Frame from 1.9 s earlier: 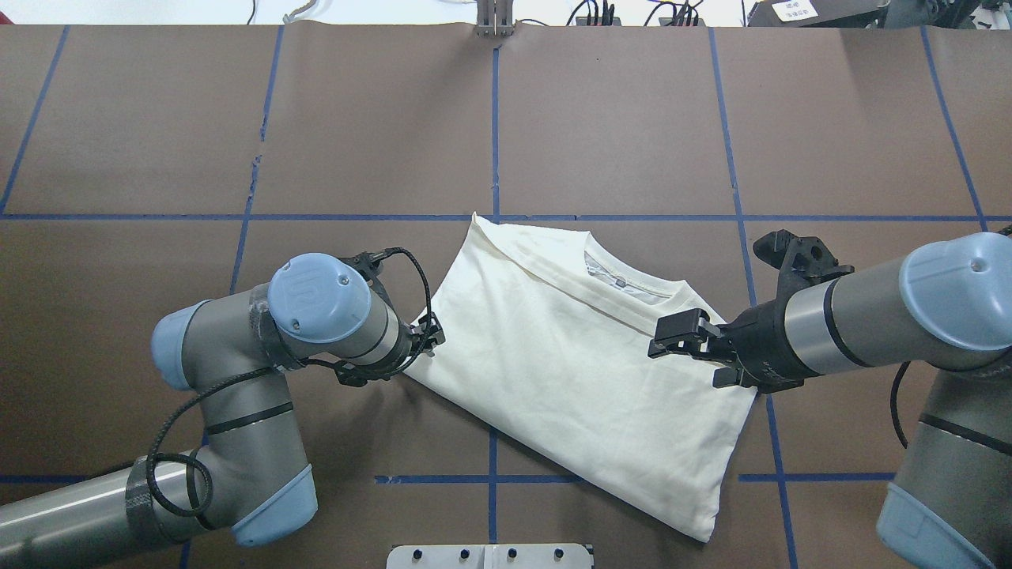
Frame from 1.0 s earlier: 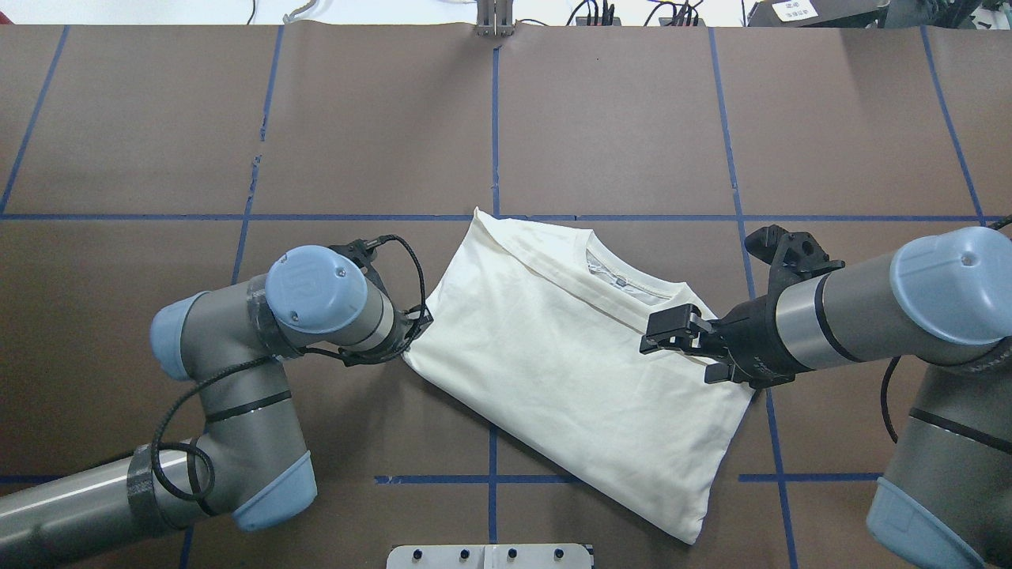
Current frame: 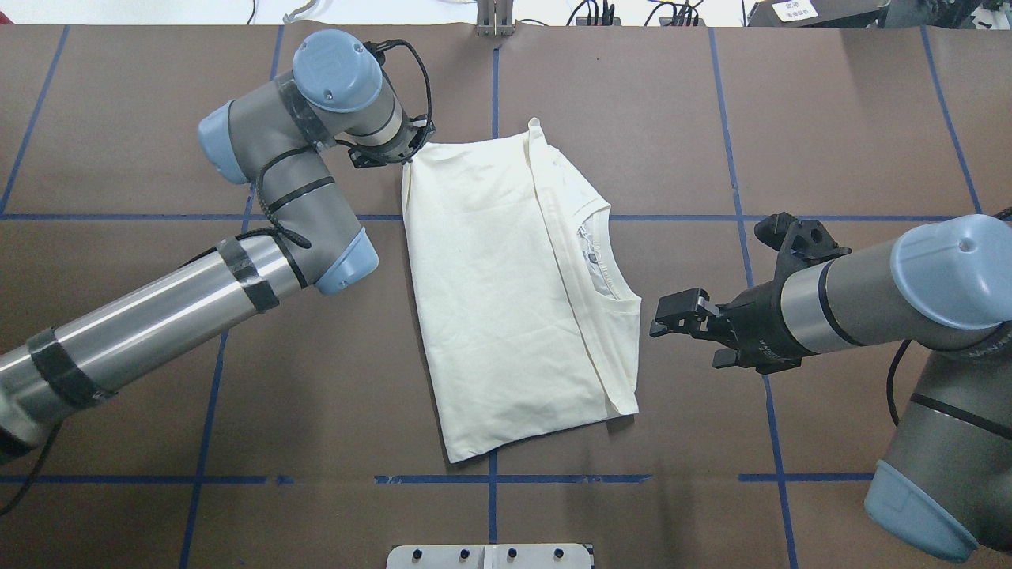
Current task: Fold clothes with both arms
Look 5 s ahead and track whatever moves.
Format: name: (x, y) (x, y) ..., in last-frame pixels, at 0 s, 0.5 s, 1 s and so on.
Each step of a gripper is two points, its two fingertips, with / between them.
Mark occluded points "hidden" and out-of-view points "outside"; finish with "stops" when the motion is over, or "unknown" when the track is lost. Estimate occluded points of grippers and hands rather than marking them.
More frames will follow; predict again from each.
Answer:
white T-shirt: (514, 292) (510, 283) (506, 273) stops
robot's left gripper: (407, 153)/(409, 152) (425, 127)/(428, 126) (388, 126)/(428, 113) (322, 158)/(380, 147) (286, 195)/(351, 184) (282, 203)/(347, 193) (285, 208)/(350, 198) (286, 209)/(351, 199) (292, 216)/(357, 206) stops
robot's right gripper: (654, 330)/(712, 358) (654, 328)/(712, 356) (649, 317)/(706, 342) (607, 316)/(670, 325) (577, 356)/(639, 351) (566, 371)/(625, 362) (575, 379)/(633, 369) (579, 380)/(638, 371) (600, 369)/(659, 360) (631, 351)/(691, 342) (610, 322)/(672, 313)

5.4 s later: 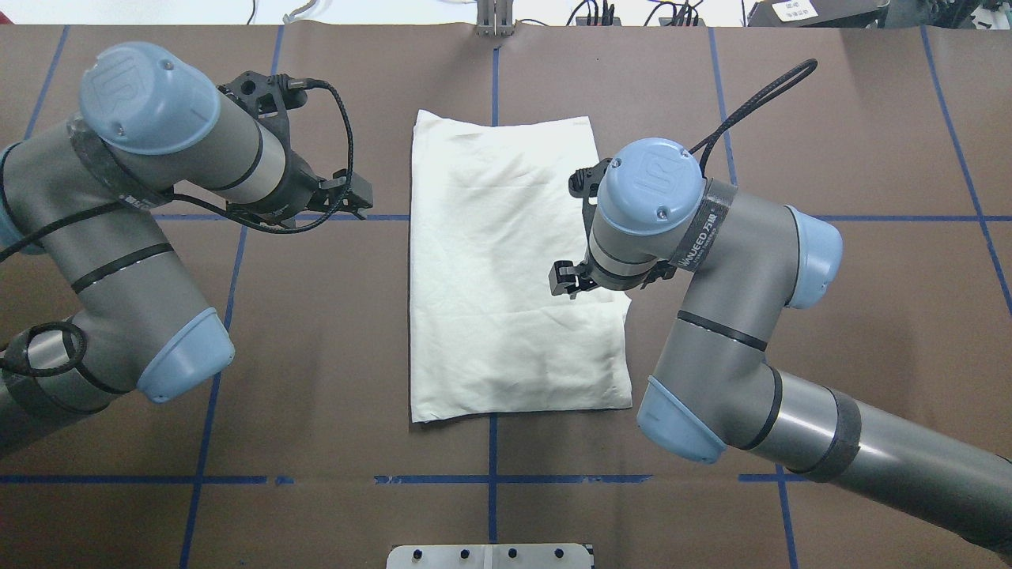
robot's left gripper: (296, 222)/(361, 212) (326, 275)/(389, 260) (374, 387)/(430, 360) (387, 401)/(434, 373) (396, 413)/(441, 385) (411, 431)/(451, 406) (408, 426)/(445, 402) (417, 422)/(440, 407) (429, 413)/(431, 412) stops
robot's right gripper: (576, 294)/(638, 285) (558, 287)/(621, 278) (540, 288)/(604, 285) (543, 294)/(609, 292) (545, 293)/(610, 292) (545, 293)/(611, 292) (545, 293)/(611, 293) (546, 293)/(611, 293) (556, 298)/(621, 300) (573, 328)/(635, 351) (574, 376)/(629, 407)

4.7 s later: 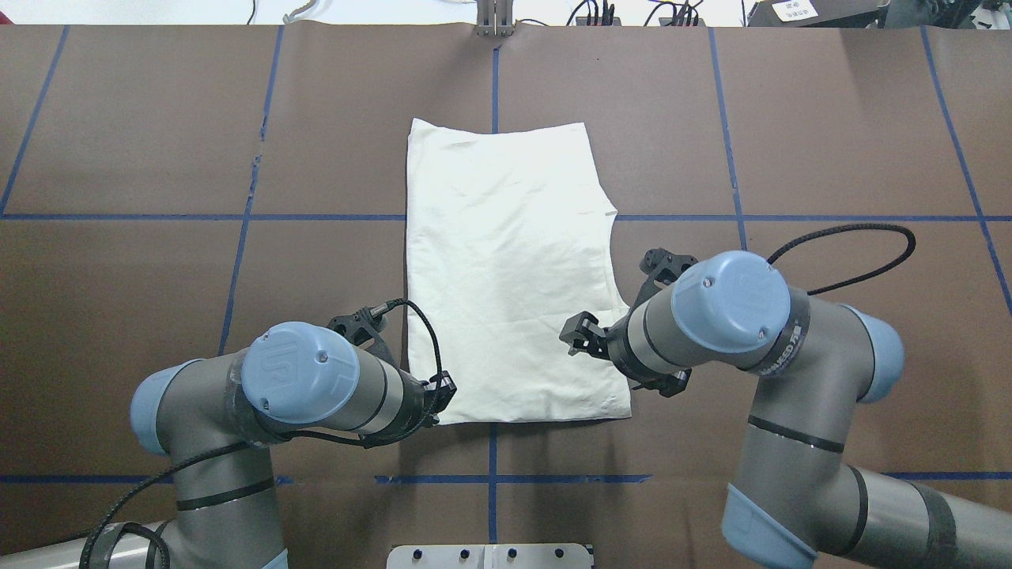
white T-shirt: (512, 277) (512, 277) (512, 277) (512, 277) (512, 277) (512, 277) (511, 277) (511, 277) (509, 284) (502, 325) (497, 326)
robot's left gripper: (430, 417)/(432, 416) (431, 417)/(433, 415) (432, 417)/(434, 415) (433, 418)/(435, 416) (432, 418)/(435, 417) (432, 418)/(435, 417) (432, 418)/(435, 416) (432, 418)/(435, 416) (434, 424)/(437, 422) (441, 483)/(444, 482) (438, 474)/(441, 472)
robot's right gripper: (575, 348)/(632, 377) (574, 385)/(628, 415) (582, 383)/(634, 412) (587, 381)/(638, 410) (589, 382)/(638, 409) (587, 378)/(627, 400) (590, 376)/(622, 395) (603, 383)/(605, 384) (595, 382)/(596, 384) (601, 423)/(603, 424) (583, 418)/(585, 419)

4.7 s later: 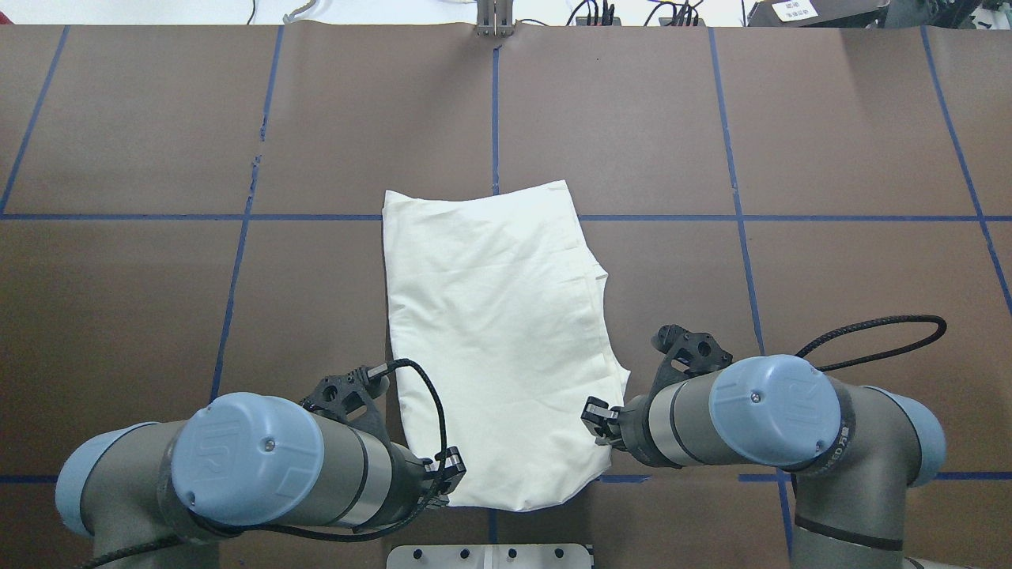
white T-shirt: (498, 346) (496, 312) (496, 288) (496, 271) (495, 265) (495, 259) stops
robot's left gripper: (439, 494)/(443, 492) (429, 426)/(432, 424) (415, 290)/(418, 288) (414, 218)/(417, 216) (404, 195)/(406, 193) (409, 188)/(413, 186) (370, 177)/(409, 159) (375, 195)/(424, 172) (395, 236)/(441, 216) (403, 256)/(447, 239) (410, 264)/(449, 244)
robot's right gripper: (600, 436)/(602, 437) (580, 378)/(582, 379) (584, 276)/(585, 277) (568, 226)/(569, 227) (570, 214)/(572, 215) (557, 197)/(577, 214) (563, 159)/(608, 198) (583, 140)/(629, 179) (621, 119)/(668, 158) (632, 110)/(680, 150) (635, 108)/(682, 148)

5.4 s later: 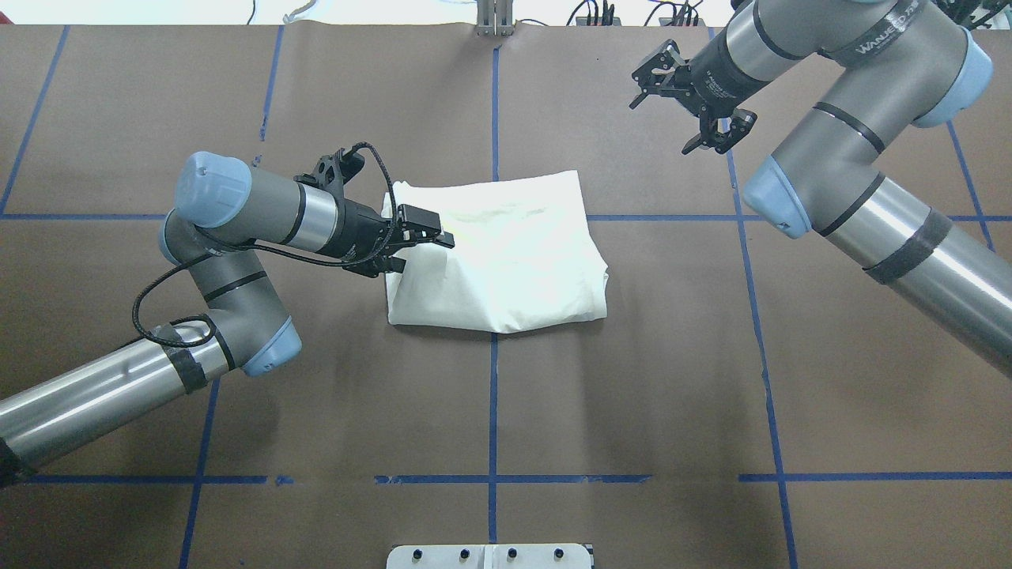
white T-shirt: (495, 256) (498, 257) (501, 266) (500, 279) stops
robot's left gripper: (414, 267)/(452, 243) (432, 295)/(471, 270) (447, 338)/(486, 309) (423, 372)/(462, 343) (366, 324)/(402, 294) (228, 204)/(263, 182) (239, 191)/(274, 158) (369, 239)/(400, 193) (440, 275)/(452, 259) (460, 315)/(460, 315) (460, 348)/(460, 348)
robot's right gripper: (635, 107)/(683, 148) (636, 106)/(684, 147) (638, 106)/(685, 147) (639, 105)/(687, 146) (669, 95)/(720, 132) (739, 104)/(793, 128) (792, 122)/(848, 139) (896, 146)/(954, 150) (963, 164)/outside stops

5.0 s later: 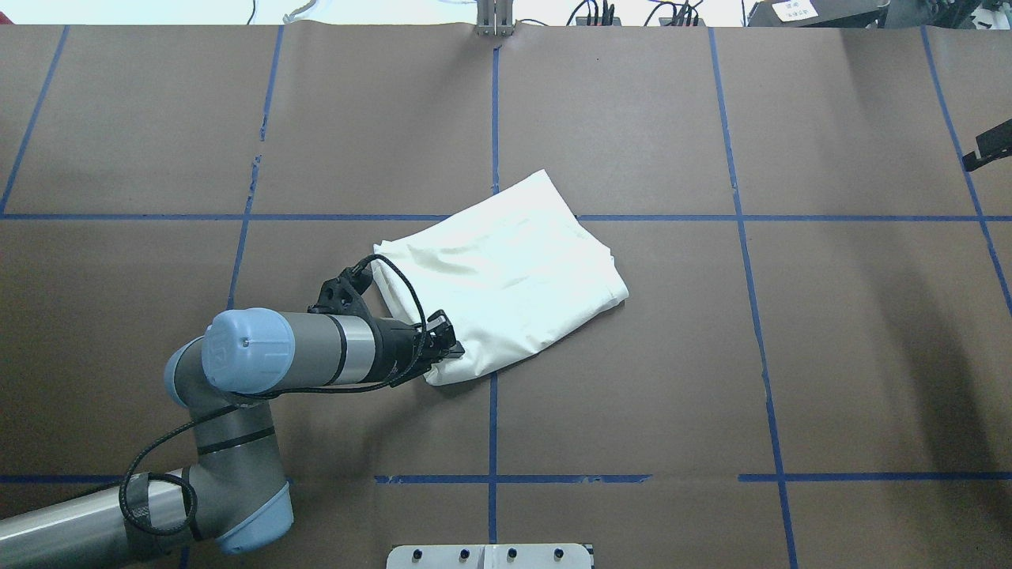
robot's left gripper: (460, 347)/(460, 347) (456, 361)/(456, 361) (455, 364)/(455, 364) (434, 320)/(441, 317) (313, 214)/(370, 198) (103, 95)/(170, 102) outside outside outside outside outside
robot's right gripper: (969, 165)/outside (969, 165)/outside (969, 165)/outside (972, 166)/outside (991, 167)/outside (1002, 167)/outside outside outside outside outside outside

